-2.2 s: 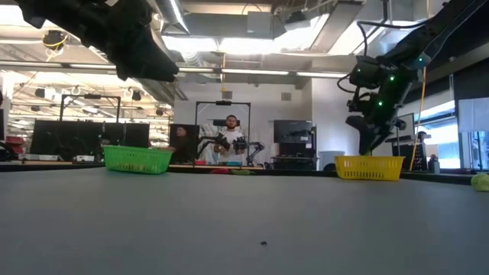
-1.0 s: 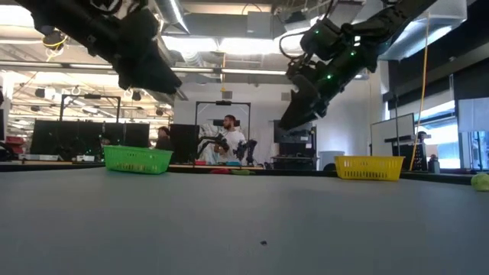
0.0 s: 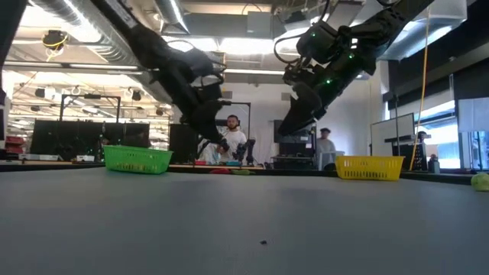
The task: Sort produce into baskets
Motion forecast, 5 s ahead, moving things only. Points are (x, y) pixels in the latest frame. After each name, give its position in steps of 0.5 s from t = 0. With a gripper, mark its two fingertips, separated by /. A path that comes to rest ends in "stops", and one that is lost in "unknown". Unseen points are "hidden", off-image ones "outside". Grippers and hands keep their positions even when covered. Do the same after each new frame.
robot's left gripper: (215, 141)/(219, 141) (233, 149)/(235, 150) (240, 165)/(241, 166) (237, 166)/(238, 167) (239, 170)/(240, 173) (237, 174)/(237, 175) (238, 174)/(239, 175) (240, 170)/(241, 170) (242, 164)/(243, 167) (237, 173)/(238, 174) (238, 177)/(239, 178)
robot's right gripper: (279, 133)/(283, 135) (287, 140)/(290, 138) (289, 142)/(293, 140) (290, 143)/(293, 141) (290, 143)/(294, 141) stops

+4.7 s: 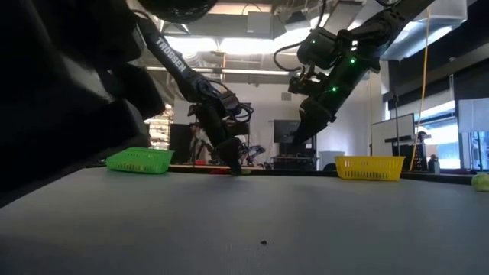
green pea pod: (241, 173) (241, 172) (244, 142) (250, 99) (254, 82) (260, 72) (262, 70) (277, 75) (379, 79) hidden hidden
robot's left gripper: (238, 177)/(239, 177) (238, 178)/(238, 178) (243, 146)/(243, 146) (247, 96)/(247, 96) (245, 88)/(245, 88) (256, 74)/(256, 74) (259, 70)/(258, 70) (261, 65)/(260, 62) (244, 76)/(240, 72) (244, 76)/(242, 71) (243, 71)/(241, 63)
robot's right gripper: (293, 145)/(297, 143) (293, 145)/(297, 143) (293, 145)/(296, 144) (295, 113)/(298, 117) (286, 88)/(289, 95) (263, 61)/(266, 74) (261, 68)/(261, 70) (269, 72)/(269, 73) (373, 71)/(372, 73) outside outside

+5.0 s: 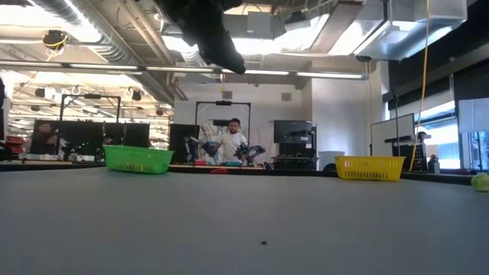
small green cabbage: (481, 183) (481, 183) (481, 183) (481, 183) (481, 183) hidden (447, 162) (358, 126) (305, 72) (283, 40) (278, 33)
robot's left gripper: (243, 71)/(241, 63) (233, 76)/(229, 68) (228, 79)/(224, 71) (225, 74)/(220, 65) (226, 74)/(221, 64) (227, 73)/(222, 63) (231, 70)/(226, 61) (242, 88)/(238, 84) (261, 72)/(259, 67) (271, 50)/(269, 43) (273, 44)/(271, 40)
robot's right gripper: outside outside outside (479, 128)/(483, 127) (472, 166)/(481, 162) outside (471, 175)/(472, 175) (350, 128)/(350, 129) (299, 61)/(297, 64) (280, 39)/(278, 40) (273, 34)/(271, 35)

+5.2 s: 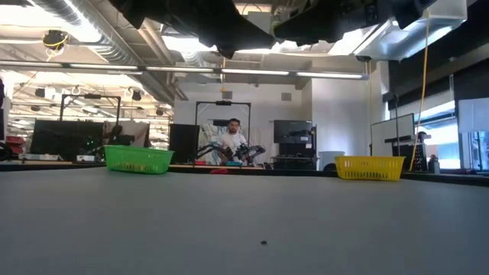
small green cabbage: (278, 33) (254, 56) (199, 99) (166, 119) (143, 143) (138, 159) stops
robot's left gripper: (272, 42)/(272, 41) (257, 58)/(257, 58) (194, 99)/(194, 99) (158, 121)/(159, 121) (142, 137)/(143, 138) (136, 147)/(139, 148) (144, 124)/(149, 125) (146, 102)/(148, 98) (93, 105)/(91, 99) (7, 142)/(2, 142) outside
robot's right gripper: (273, 34)/(271, 35) (289, 19)/(281, 28) (332, 118)/(329, 119) (348, 178)/(347, 176) (341, 189)/(342, 186) (342, 189)/(342, 187) (341, 188)/(341, 186) (341, 188)/(341, 186) (341, 188)/(341, 186) (334, 186)/(335, 184) (333, 185)/(334, 184)

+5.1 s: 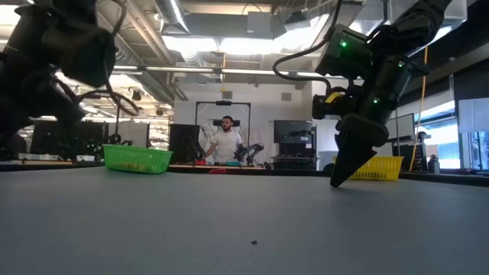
white garlic bulb: hidden hidden hidden (79, 122) (117, 120) (141, 119) hidden hidden hidden hidden hidden
robot's left gripper: outside outside outside (67, 129)/(65, 129) (125, 121)/(127, 121) (145, 116)/(148, 116) (138, 136)/(141, 137) (134, 145)/(141, 147) (149, 132)/(157, 131) (153, 123)/(156, 119) (129, 115)/(130, 106)
robot's right gripper: (333, 185)/(334, 184) (333, 185)/(334, 183) (333, 185)/(334, 183) (332, 184)/(333, 183) (331, 184)/(332, 182) (329, 183)/(331, 182) (329, 183)/(331, 182) (327, 182)/(329, 180) stops

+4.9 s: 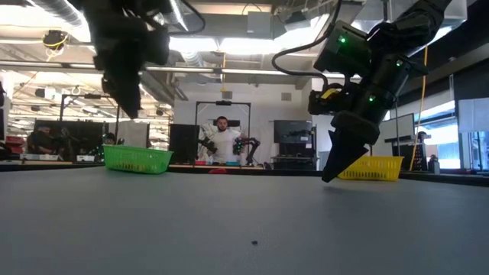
round orange-red produce: hidden hidden hidden hidden hidden hidden hidden hidden (152, 108) (147, 134) (140, 156)
robot's left gripper: (136, 118)/(137, 110) (87, 104)/(85, 89) outside outside outside outside (68, 94)/(65, 91) (162, 92)/(162, 92) (160, 108)/(161, 108) (156, 130)/(157, 130) (141, 154)/(143, 155)
robot's right gripper: (324, 180)/(326, 179) (324, 180)/(326, 179) (324, 180)/(326, 178) (324, 180)/(327, 179) (324, 180)/(327, 178) (323, 179)/(326, 177) (311, 172)/(316, 173) (310, 171)/(316, 173) (298, 162)/(304, 164) stops

